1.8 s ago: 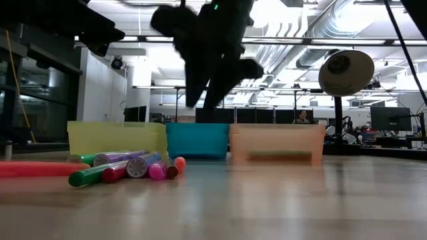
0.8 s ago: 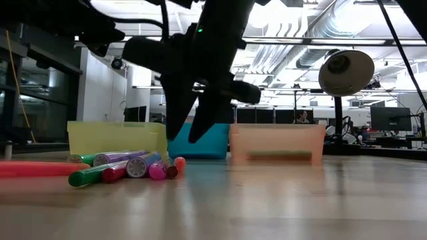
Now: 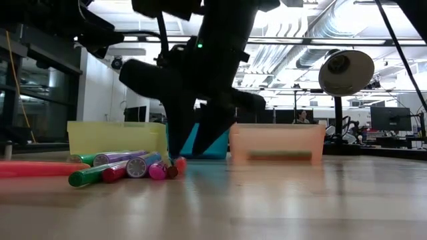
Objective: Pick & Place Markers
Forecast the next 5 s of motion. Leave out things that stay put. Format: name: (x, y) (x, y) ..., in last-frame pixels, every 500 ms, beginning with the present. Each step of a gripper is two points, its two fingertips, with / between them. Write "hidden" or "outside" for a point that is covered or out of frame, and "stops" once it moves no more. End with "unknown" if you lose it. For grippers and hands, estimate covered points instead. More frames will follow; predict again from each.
orange highlighter: (179, 163) (190, 164) (196, 164) (197, 164) (198, 163) (204, 141) (205, 122) (200, 114) hidden hidden hidden
green and white dry-erase marker: (101, 173) (91, 172) (90, 172) (99, 173) stops
thick green marker: (99, 159) (89, 159) (84, 159) (87, 159) (97, 159) stops
robot's left gripper: (123, 35)/(114, 26) (122, 36)/(113, 27) (122, 37)/(113, 27) (121, 39)/(112, 30) (121, 40)/(112, 31) (121, 41)/(111, 32) stops
robot's right gripper: (172, 154)/(191, 154) (191, 171)/(210, 169) (199, 174)/(213, 172) (203, 174)/(206, 173) (202, 167)/(205, 167) (207, 139)/(209, 139) (211, 122)/(212, 121) (205, 116)/(206, 115) (203, 119)/(203, 118) (202, 127)/(202, 127) (202, 130)/(203, 128)

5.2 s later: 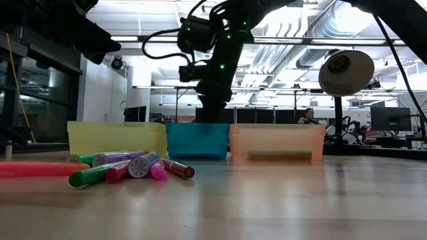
brown marker: (177, 168) (177, 168) (177, 168) (177, 168) (177, 168) (184, 168) (197, 167) (209, 167) (213, 166) (218, 165) (218, 165)
robot's left gripper: (119, 43)/(110, 34) (119, 43)/(110, 34) (119, 44)/(110, 35) (119, 45)/(109, 36) (116, 49)/(107, 40) (116, 49)/(106, 41) (115, 50)/(106, 42) (115, 50)/(105, 42) (113, 54)/(103, 46) stops
robot's right gripper: (203, 130)/(204, 128) (203, 131)/(205, 128) (204, 118)/(208, 115) (186, 92)/(200, 99) (178, 78)/(195, 88) (169, 97)/(191, 105) (169, 135)/(193, 139) (186, 158)/(207, 156) (214, 169)/(230, 164) (219, 173)/(231, 170) (222, 174)/(226, 173)

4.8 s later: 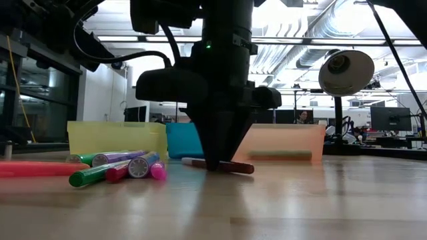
brown marker: (218, 165) (217, 165) (209, 151) (181, 101) (161, 76) (145, 62) (141, 61) (140, 61) (139, 61) (139, 61) (137, 64)
robot's left gripper: (113, 54)/(103, 46) (113, 55)/(103, 46) (112, 57)/(102, 48) (116, 51)/(107, 42) (120, 50)/(112, 41) (123, 54)/(114, 44) (130, 58)/(121, 49) (134, 53)/(124, 44) (131, 51)/(128, 47) (130, 50)/(129, 48) (129, 56)/(128, 54)
robot's right gripper: (220, 174)/(227, 172) (221, 173)/(224, 172) (213, 152)/(215, 151) (178, 94)/(179, 94) (155, 61)/(157, 62) (149, 63)/(151, 64) (144, 63)/(146, 64) (143, 62)/(145, 63) (143, 62)/(145, 63) (144, 63)/(146, 64) (162, 55)/(170, 58)

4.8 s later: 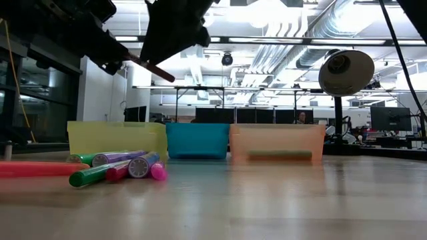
brown marker: (139, 61) (135, 68) (130, 77) (126, 95) (124, 111) (122, 133) (121, 148) (120, 153) stops
robot's left gripper: (129, 51)/(127, 49) (133, 59)/(131, 58) (123, 70)/(122, 70) (122, 86)/(121, 85) (119, 103)/(119, 102) (117, 119)/(117, 117) (119, 120)/(121, 114) (125, 76)/(122, 68) (114, 45)/(106, 35) (109, 35)/(98, 24) (99, 22)/(85, 11)
robot's right gripper: (144, 58)/(151, 62) (196, 64)/(204, 64) (199, 63)/(207, 63) (198, 63)/(207, 63) (197, 62)/(206, 63) (195, 61)/(203, 62) (195, 61)/(203, 62) (192, 60)/(203, 62) (181, 63)/(195, 66) (171, 80)/(187, 83) (150, 114)/(168, 116)

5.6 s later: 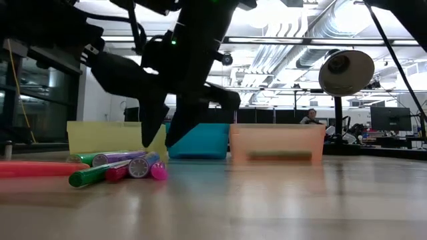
thick purple marker with blue label: (143, 165) (169, 165) (176, 165) (183, 149) (191, 129) (233, 108) (274, 89) (275, 82) (273, 90) (271, 99) (270, 101)
pink highlighter: (158, 171) (195, 170) (204, 169) (210, 169) (219, 168) stops
red marker: (121, 171) (133, 171) (137, 171) stops
green and white dry-erase marker: (101, 173) (81, 172) stops
thick purple marker: (119, 159) (103, 158) (78, 158) (74, 158) (77, 158) (86, 158) (93, 158) (84, 158) (84, 158) (84, 158) (79, 158)
thick green marker: (97, 159) (74, 159) (42, 158) (24, 157) (11, 156) (5, 155) (3, 155) (9, 155) (7, 155) stops
robot's left gripper: (100, 24)/(85, 12) (100, 23)/(85, 11) (100, 24)/(85, 12) (100, 25)/(85, 13) (100, 26)/(84, 14) (99, 28)/(84, 17) (98, 30)/(83, 19) (98, 31)/(83, 19) (96, 37)/(80, 26) stops
robot's right gripper: (146, 142)/(165, 143) (145, 164)/(165, 164) (154, 168)/(172, 166) (161, 168)/(169, 167) (153, 149)/(160, 149) (195, 108)/(199, 108) (247, 106)/(248, 104) (249, 95)/(249, 93) (250, 104)/(249, 102) (254, 117)/(254, 117) (248, 121)/(248, 121)

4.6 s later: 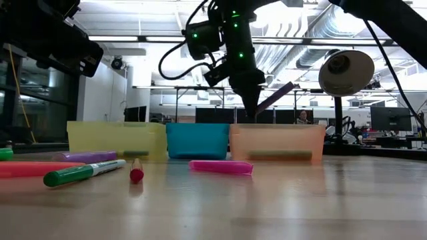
thick purple marker with blue label: (270, 101) (269, 102) (269, 103) (271, 110) (286, 128) (275, 131) (277, 144) (279, 154) stops
thick purple marker: (84, 158) (78, 158) (71, 158) (75, 158) (85, 158) (71, 158) (78, 158) (81, 158) (73, 158) (79, 158) (78, 158)
robot's left gripper: (95, 40)/(79, 29) (94, 39)/(78, 28) (94, 39)/(79, 28) (94, 39)/(79, 28) (94, 41)/(79, 29) (94, 41)/(79, 29) (95, 41)/(80, 30) (95, 43)/(80, 31) (96, 46)/(82, 34) (96, 48)/(82, 36) (95, 52)/(81, 41)
robot's right gripper: (255, 119)/(255, 118) (248, 121)/(248, 121) (248, 121)/(248, 122) (254, 127)/(253, 128) (272, 153)/(270, 152) (255, 148)/(254, 148) (266, 141)/(264, 139) (240, 91)/(242, 92) (229, 65)/(232, 72) (212, 62)/(220, 72) (207, 112)/(218, 114)

